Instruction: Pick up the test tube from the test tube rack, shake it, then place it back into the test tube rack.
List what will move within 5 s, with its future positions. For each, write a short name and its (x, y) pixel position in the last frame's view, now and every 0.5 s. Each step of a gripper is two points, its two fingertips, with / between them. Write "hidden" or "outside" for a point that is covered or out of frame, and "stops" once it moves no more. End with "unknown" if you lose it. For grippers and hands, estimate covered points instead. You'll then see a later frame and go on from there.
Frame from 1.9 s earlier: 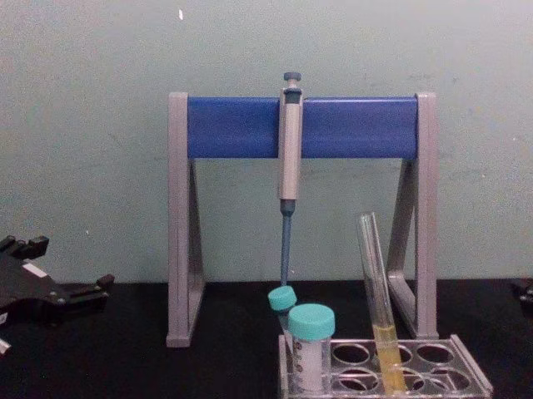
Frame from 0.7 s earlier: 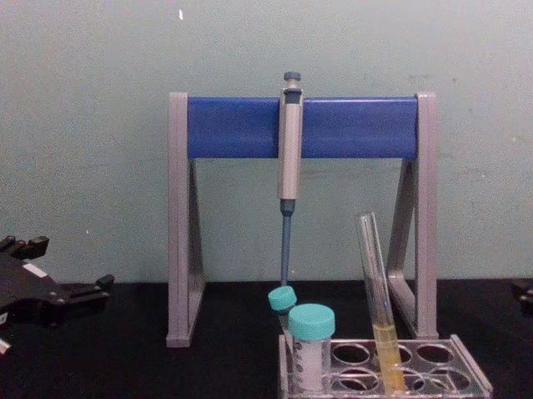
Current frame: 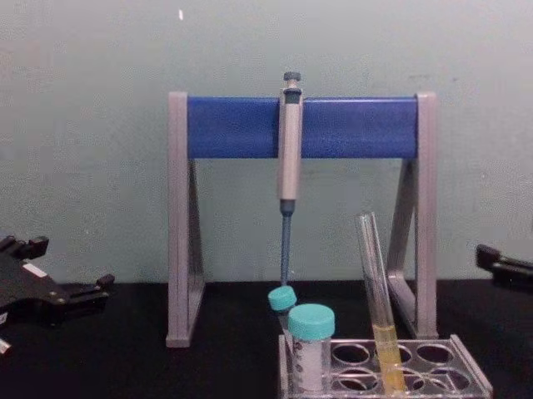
glass test tube with yellow liquid: (381, 311) (381, 311) (381, 311) (381, 311) (381, 311) (381, 311) (383, 310) (388, 307) (390, 301) (396, 269) (410, 189)
robot's right gripper: (479, 255)/outside (404, 279)/(453, 237) (362, 281)/(411, 245) (349, 276)/(396, 247) (349, 274)/(396, 246) (349, 273)/(396, 246) (358, 267)/(385, 252) (368, 263)/(380, 256) (368, 263)/(380, 256) (380, 213)/(392, 209) (406, 129)/(418, 125)

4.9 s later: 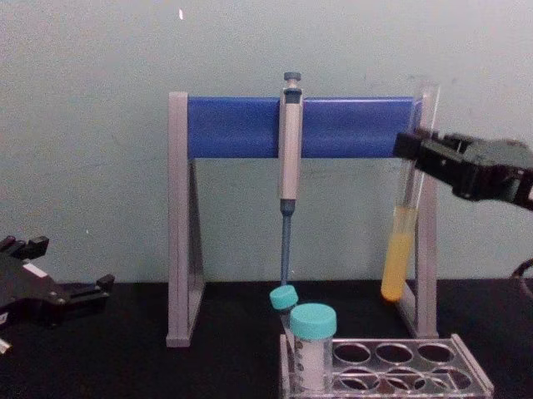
glass test tube with yellow liquid: (410, 192) (409, 176) (415, 173) (443, 190) (456, 188) (401, 186) (449, 206) (452, 208) (408, 195) (418, 197) (461, 194)
robot's right gripper: (402, 140)/(413, 136) (407, 124)/(419, 120) (399, 110)/(410, 106) (442, 155)/(449, 147) (438, 144)/(449, 135) (388, 137)/(398, 131) (443, 172)/(450, 166) (437, 155)/(447, 148) (380, 138)/(389, 132) (422, 156)/(427, 150) (463, 149)/(471, 144)

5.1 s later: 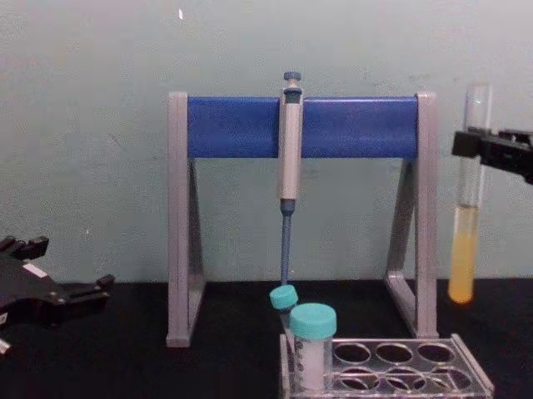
glass test tube with yellow liquid: (470, 193) (426, 182) (408, 188) (407, 204) (406, 220) (401, 250) (396, 279) (395, 298) (394, 307) stops
robot's right gripper: (457, 141)/(465, 137) (411, 116)/(419, 113) (403, 141)/(410, 136) (402, 149)/(409, 144) (396, 168)/(404, 162) (386, 201)/(394, 195) (382, 228)/(389, 221) (380, 248)/(387, 241) (377, 262)/(385, 254) stops

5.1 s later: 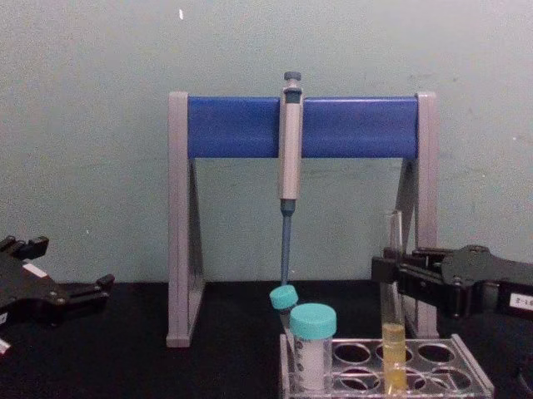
glass test tube with yellow liquid: (393, 310) (383, 311) stops
robot's right gripper: (376, 265)/(383, 257) (366, 270)/(387, 250) (362, 277)/(394, 245) (401, 174)/(439, 157) (484, 142)/outside (491, 260)/outside stops

